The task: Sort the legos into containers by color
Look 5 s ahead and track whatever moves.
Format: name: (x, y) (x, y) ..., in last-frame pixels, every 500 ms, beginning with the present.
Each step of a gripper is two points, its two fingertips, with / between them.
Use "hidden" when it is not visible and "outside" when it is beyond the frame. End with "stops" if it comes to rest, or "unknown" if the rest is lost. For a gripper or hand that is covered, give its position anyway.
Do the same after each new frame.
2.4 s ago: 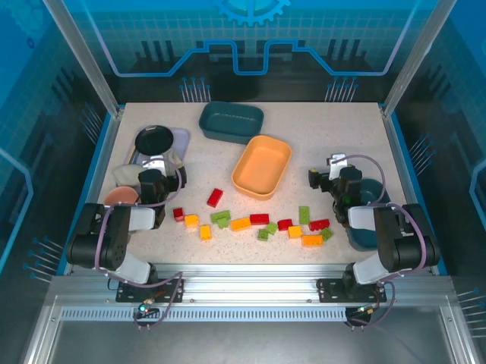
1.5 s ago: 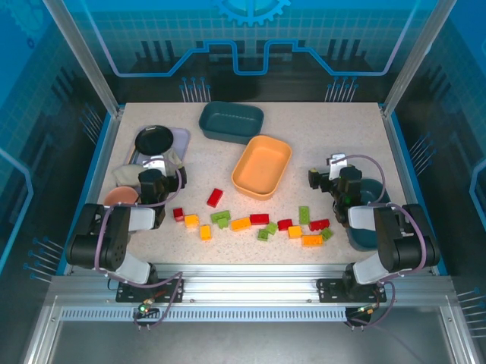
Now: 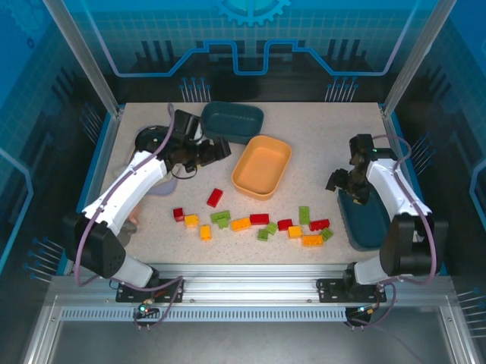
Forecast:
dark teal bin: (231, 122) (231, 122) (231, 122) (231, 122) (231, 122) (231, 123) (233, 130) (245, 141) (251, 144) stops
orange bin: (261, 167) (261, 167) (261, 167) (261, 167) (261, 167) (261, 167) (262, 169) (267, 176) (271, 181) (273, 180) (284, 169)
dark teal bin: (367, 214) (354, 197) (344, 183) (344, 183) (344, 183) (344, 183) (344, 183) (344, 183) (344, 183) (342, 184) (338, 184)
robot's left gripper: (203, 162)/(226, 152) (211, 172)/(233, 163) (202, 157)/(221, 145) (190, 133)/(202, 124) (194, 127)/(204, 119) (197, 135)/(204, 130) (208, 149)/(215, 143) (231, 172)/(239, 165) (227, 171)/(240, 162) (240, 208)/(256, 198) (267, 196)/(279, 188)
robot's right gripper: (332, 191)/(352, 200) (325, 179)/(336, 184) (318, 142)/(331, 149) (291, 150)/(306, 156) (288, 162)/(303, 168) (287, 163)/(302, 169) (287, 164)/(301, 170) (313, 166)/(327, 173) (316, 174)/(335, 183) (300, 180)/(319, 188) (298, 181)/(314, 188)

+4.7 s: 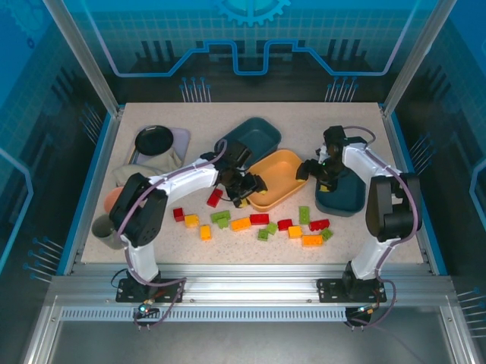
dark teal bin: (251, 144) (248, 140) (247, 142) (237, 142) (222, 150) (216, 154) stops
orange bin: (275, 180) (291, 162) (286, 158) (277, 157) (267, 158) (261, 158) stops
dark teal bin: (340, 184) (337, 184) (331, 178) (323, 166) (312, 156) (307, 155) stops
long red lego brick: (319, 224) (319, 224) (319, 224) (319, 224) (319, 224) (319, 224) (319, 224) (319, 224) (318, 221) (318, 217) (314, 202)
robot's left gripper: (249, 203)/(263, 194) (276, 189)/(289, 180) (251, 159)/(260, 152) (238, 154)/(242, 152) (230, 172)/(234, 170) (220, 165)/(233, 156) (232, 170)/(253, 164) (237, 204)/(258, 202) (240, 204)/(260, 201) (242, 205)/(261, 202) (250, 187)/(269, 183)
robot's right gripper: (299, 181)/(317, 188) (298, 178)/(313, 184) (300, 173)/(309, 176) (295, 166)/(301, 167) (284, 164)/(289, 164) (276, 156)/(293, 158) (317, 188)/(333, 194) (322, 216)/(335, 228) (317, 217)/(325, 227) (322, 215)/(325, 219) (327, 167)/(331, 171)

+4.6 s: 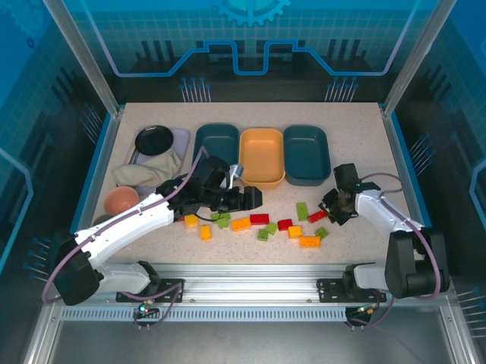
long red lego brick: (317, 216) (314, 198) (310, 181) (306, 163) (306, 163) (306, 163) (306, 163) hidden hidden hidden (306, 162)
small yellow lego brick: (191, 221) (191, 221) (191, 221) (191, 221) (191, 221) (191, 222) (191, 223) (204, 184) (215, 154) (220, 157) (220, 157)
robot's left gripper: (242, 205)/(262, 202) (252, 180)/(272, 174) (252, 176)/(272, 168) (235, 190)/(256, 181) (177, 226)/(200, 211) (181, 223)/(201, 215) (186, 227)/(198, 223) (198, 190)/(209, 186) (212, 158)/(222, 154) (210, 157)/(229, 150) (217, 175)/(239, 163)
robot's right gripper: (323, 210)/(326, 215) (323, 156)/(327, 159) (305, 156)/(315, 161) (297, 135)/(312, 141) (246, 210)/(266, 203) (235, 213)/(254, 205) (235, 212)/(254, 205) (246, 186)/(267, 184) (253, 156)/(275, 160) (284, 183)/(307, 187) (292, 212)/(310, 211)

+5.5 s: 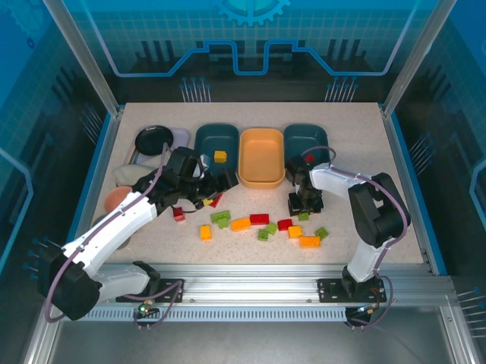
long green lego brick: (302, 212) (301, 205) (266, 164) stops
robot's left gripper: (217, 197)/(237, 184) (215, 200)/(234, 186) (207, 181)/(226, 164) (202, 182)/(222, 166) (188, 194)/(211, 182) (192, 210)/(215, 202) (192, 219)/(214, 211) (165, 224)/(187, 212) (159, 231)/(181, 219) (157, 234)/(179, 222) (159, 235)/(180, 223)
robot's right gripper: (296, 215)/(309, 213) (297, 207)/(305, 206) (262, 165)/(269, 165) (254, 165)/(269, 165) (255, 150)/(272, 149) (271, 203)/(288, 201) (271, 216)/(289, 212) (219, 210)/(242, 206) (206, 201)/(228, 201) (212, 201)/(224, 201) (216, 202)/(224, 201)

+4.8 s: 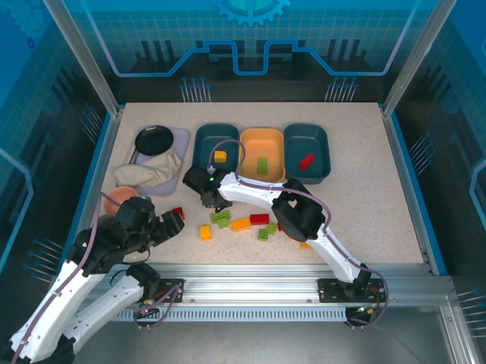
long red lego brick: hidden hidden (301, 162) (301, 146) (300, 151) stops
small yellow lego brick: (205, 232) (205, 232) (205, 232) (205, 232) (205, 232) (205, 232) (204, 234) hidden hidden (213, 168) (213, 168)
robot's left gripper: (158, 234)/(179, 222) (173, 230)/(193, 219) (209, 203)/(228, 192) (232, 183)/(252, 174) (199, 213)/(222, 203) (192, 237)/(214, 231) (199, 238)/(210, 236) (201, 205)/(210, 202) (205, 164)/(213, 162) (203, 168)/(217, 166) (205, 153)/(227, 146)
robot's right gripper: (215, 200)/(223, 200) (228, 202)/(236, 201) (296, 160)/(304, 162) (298, 147)/(305, 149) (291, 145)/(306, 148) (256, 205)/(272, 199) (258, 214)/(274, 208) (252, 197)/(268, 192) (241, 175)/(258, 172) (245, 186)/(263, 183) (282, 197)/(301, 198)

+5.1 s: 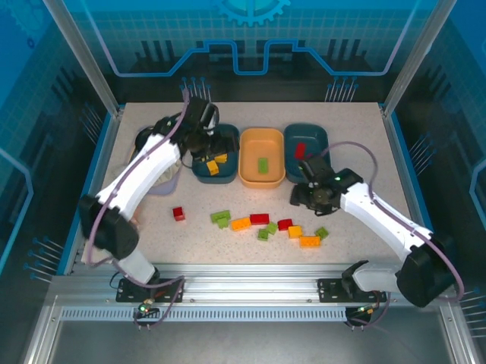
small green lego brick: (321, 234) (321, 234) (321, 234) hidden (255, 174) hidden hidden (251, 177) stops
small red lego brick: (178, 214) (178, 214) (178, 214) (178, 214) (178, 214) (178, 214) (178, 214) (179, 214) (179, 215) hidden (304, 168)
robot's left gripper: (211, 155)/(234, 148) (227, 204)/(249, 199) (230, 202)/(249, 196) (206, 192)/(229, 184) (192, 199)/(215, 188) (177, 212)/(200, 201) (134, 230)/(156, 214) (127, 236)/(148, 219) (125, 237)/(146, 221) (182, 213)/(202, 203) (226, 193)/(245, 186)
robot's right gripper: (296, 200)/(316, 205) (317, 222)/(330, 237) (319, 228)/(324, 235) (271, 169)/(279, 171) (247, 174)/(259, 176) (241, 166)/(257, 167) (176, 216)/(196, 204) (168, 218)/(188, 209) (175, 216)/(182, 213) (223, 166)/(231, 165) (300, 162)/(308, 163)

